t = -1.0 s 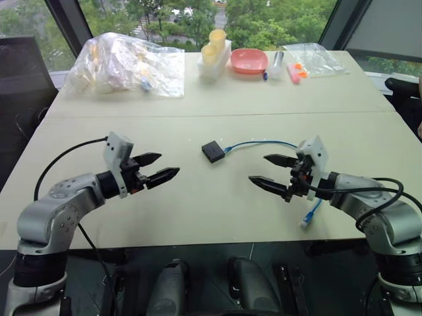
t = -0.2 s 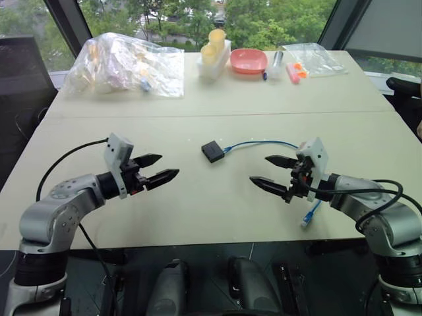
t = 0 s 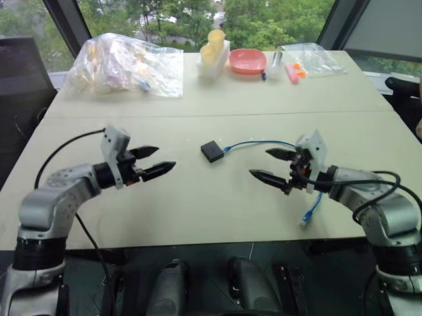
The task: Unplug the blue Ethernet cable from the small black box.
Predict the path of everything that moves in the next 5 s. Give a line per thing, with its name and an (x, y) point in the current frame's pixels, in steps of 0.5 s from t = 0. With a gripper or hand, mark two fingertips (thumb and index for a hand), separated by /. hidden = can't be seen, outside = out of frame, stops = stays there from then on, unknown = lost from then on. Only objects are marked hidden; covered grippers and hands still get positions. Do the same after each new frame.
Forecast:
small black box: (213, 151) (209, 152) (204, 152) (208, 134) (223, 114) (227, 113) (229, 111) (231, 102) (236, 102) stops
blue Ethernet cable: (291, 166) (288, 165) (283, 163) (283, 160) (291, 157) (292, 158) (294, 157) (297, 153) (301, 151) (304, 150) (300, 153)
left gripper: (176, 163)/(159, 148) (170, 182)/(159, 161) (171, 187)/(157, 167) (173, 168)/(159, 152) (197, 130)/(184, 119) (227, 117)/(218, 109) (229, 109)/(225, 106) (230, 99)/(227, 98) stops
right gripper: (249, 171)/(265, 151) (235, 156)/(245, 136) (217, 157)/(222, 143) (222, 143)/(224, 140) (238, 126)/(241, 122) (242, 125)/(244, 122) (243, 125)/(249, 124) (241, 123)/(255, 127) (248, 106)/(255, 109) (251, 106)/(253, 108) (246, 106)/(250, 108)
human hand: outside (412, 130)/(418, 139) (404, 128)/(414, 141) (406, 127)/(414, 138) (416, 130)/(420, 137) (396, 109)/(397, 111) (379, 90)/(375, 88) (408, 121)/(405, 126) (409, 119)/(407, 125) (414, 117)/(412, 123) outside

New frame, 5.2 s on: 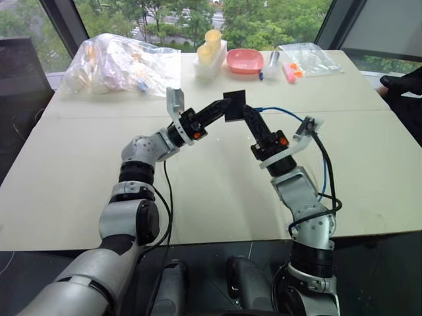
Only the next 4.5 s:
small black box: (235, 106) (235, 106) (234, 105) (228, 107) (222, 114) (221, 118) (215, 114) (209, 120) (202, 128) (194, 128)
blue Ethernet cable: (299, 154) (300, 154) (300, 153) (298, 153) (296, 155) (297, 171) (292, 182) (290, 184) stops
left gripper: (231, 101)/(228, 100) (231, 100)/(228, 100) (230, 100)/(227, 100) (224, 102)/(221, 102) (218, 112)/(215, 111) (217, 115)/(214, 114) (212, 112)/(209, 110) (210, 123)/(205, 117) (201, 131)/(189, 121) (189, 127)/(169, 113)
right gripper: (244, 105)/(249, 109) (244, 105)/(249, 109) (246, 106)/(250, 109) (242, 107)/(245, 110) (237, 114)/(240, 115) (237, 123)/(241, 125) (245, 127)/(256, 130) (250, 141)/(269, 137) (239, 157)/(259, 146) (243, 161)/(263, 150)

